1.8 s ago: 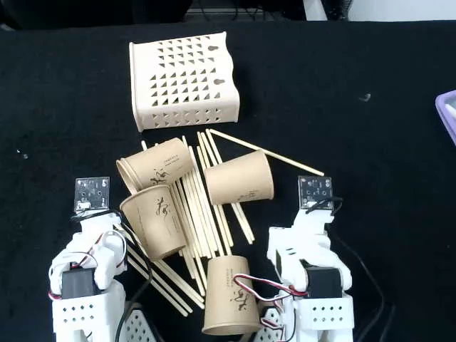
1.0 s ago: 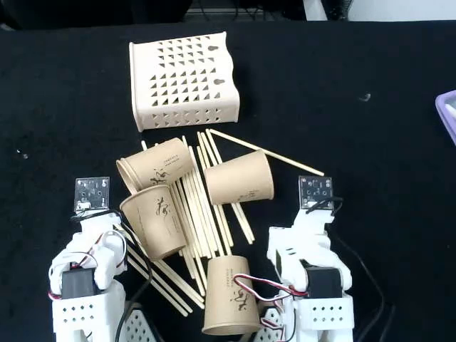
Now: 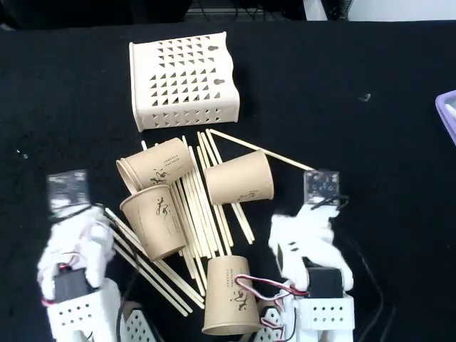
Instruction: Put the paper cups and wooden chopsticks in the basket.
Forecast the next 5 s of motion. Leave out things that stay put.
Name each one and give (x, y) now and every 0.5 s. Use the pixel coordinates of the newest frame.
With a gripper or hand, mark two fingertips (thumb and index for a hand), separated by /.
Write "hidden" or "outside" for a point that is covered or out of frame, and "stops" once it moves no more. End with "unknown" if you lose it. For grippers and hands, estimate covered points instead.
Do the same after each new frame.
beige plastic basket: (185, 81) (185, 81) (185, 81) (185, 81) (185, 81) (170, 87) (133, 68) (151, 74) (169, 80) (172, 81) (170, 84)
left gripper: (84, 227)/(88, 228) (0, 152)/(4, 155) (57, 130)/(60, 134) (114, 108)/(115, 113) (147, 83)/(147, 90) (123, 80)/(124, 93) (68, 95)/(68, 100) (102, 89)/(103, 95) (137, 82)/(138, 89) (141, 77)/(142, 88) (139, 81)/(142, 95)
right gripper: (299, 225)/(304, 225) (338, 145)/(344, 145) (318, 138)/(324, 138) (298, 131)/(303, 131) (284, 143)/(289, 143) stops
human hand: outside outside outside outside (36, 341)/(48, 337) outside outside outside (53, 341)/(51, 315) (44, 341)/(51, 318) outside

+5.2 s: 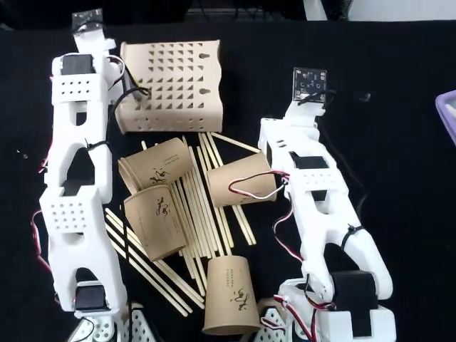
beige plastic basket: (170, 87) (173, 90) (167, 88) (82, 73) (82, 73) (82, 73) (84, 74) (110, 66) (128, 82) (113, 86) (109, 86)
left gripper: (142, 84)/(146, 98) (138, 81)/(141, 95) (123, 77)/(124, 87) (70, 95)/(72, 104) (24, 86)/(24, 93) (43, 46)/(43, 53) (78, 59)/(76, 73) (110, 73)/(103, 86) (123, 76)/(114, 85) (95, 63)/(88, 76) (80, 72)/(75, 86)

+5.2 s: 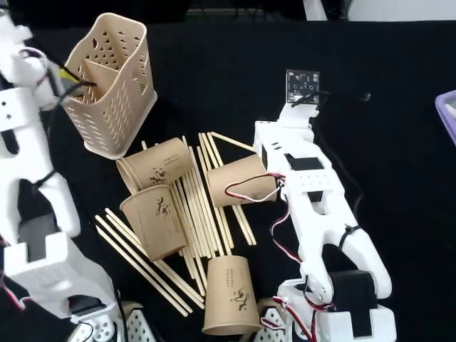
beige plastic basket: (109, 86) (116, 86) (152, 101) (162, 98) (164, 90) (165, 85) stops
brown paper cup: (242, 180) (242, 180) (243, 180) (245, 185) (247, 190) (248, 194) (249, 197) (240, 201) (231, 204) (222, 207) (222, 207)
left gripper: (77, 78)/(71, 93) (102, 91)/(92, 108) (119, 102)/(111, 114) (123, 92)/(114, 103) (123, 77)/(115, 88) (105, 66)/(99, 75) (60, 60)/(59, 68) (65, 95)/(66, 103) (70, 131)/(72, 138) (76, 166)/(78, 172) (76, 165)/(78, 172)
right gripper: (276, 146)/(282, 146) (276, 146)/(282, 146) (276, 146)/(282, 146) (276, 146)/(282, 146) (276, 146)/(282, 146) (283, 148)/(289, 148) (298, 154)/(305, 154) (284, 168)/(291, 163) (269, 181)/(277, 173) (255, 195)/(264, 182) (246, 210)/(255, 190)

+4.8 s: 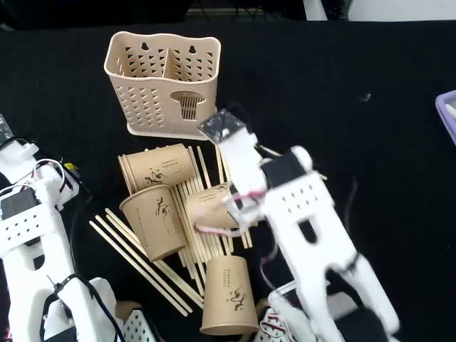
brown paper cup: (222, 207) (222, 207) (202, 214) (242, 208) (277, 195) (290, 150) (270, 109) (228, 71) (200, 52) (196, 59) (191, 67)
brown paper cup: (155, 221) (155, 221) (141, 225) (149, 223) (155, 222) stops
left gripper: (76, 166)/(78, 172) (76, 165)/(78, 171) (76, 165)/(78, 171) (76, 165)/(78, 171) (76, 165)/(78, 171) (76, 165)/(78, 171) (79, 164)/(83, 170) (86, 164)/(90, 169) (90, 163)/(94, 169) stops
right gripper: (249, 208)/(259, 189) (241, 212)/(249, 192) (224, 224)/(229, 215) (258, 211)/(263, 205) (287, 193)/(291, 190) (293, 156)/(297, 152) (270, 120)/(275, 116) (229, 84)/(233, 81) (207, 87)/(211, 82) (213, 146)/(218, 140) (220, 206)/(225, 198)

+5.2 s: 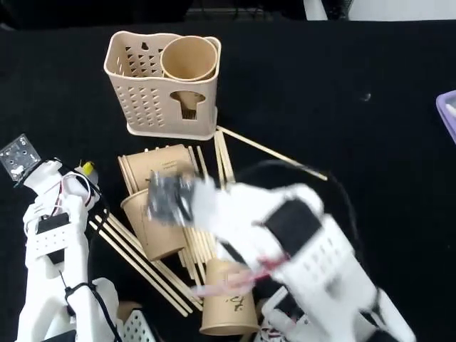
brown paper cup: (229, 297) (229, 298) (236, 289) (242, 282) (234, 293) (229, 297) (231, 293) (232, 289) (229, 297) (228, 298) (235, 296)
right gripper: (222, 229)/(227, 221) (227, 254)/(230, 245) (245, 254)/(249, 246) (267, 231)/(272, 224) (249, 253)/(253, 243) (223, 288)/(224, 278) (226, 278)/(229, 269) (261, 236)/(265, 230) (272, 227)/(276, 221) (230, 272)/(233, 263) (230, 279)/(233, 270)

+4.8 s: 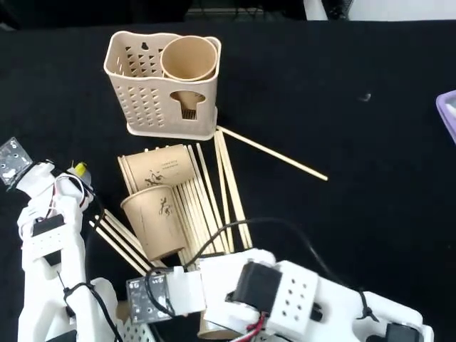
brown paper cup: (228, 300) (246, 290) (246, 289) (246, 289) (246, 289) (266, 256) (279, 252) (255, 140) (212, 50) (193, 47) (189, 63)
right gripper: (214, 294)/(215, 285) (255, 255)/(259, 248) (288, 219)/(293, 213) (225, 286)/(227, 274) (229, 296)/(234, 279) (272, 255)/(276, 251) (302, 245)/(306, 242) (276, 135)/(283, 133) (232, 47)/(238, 48) (213, 42)/(219, 44) (212, 49)/(223, 49)

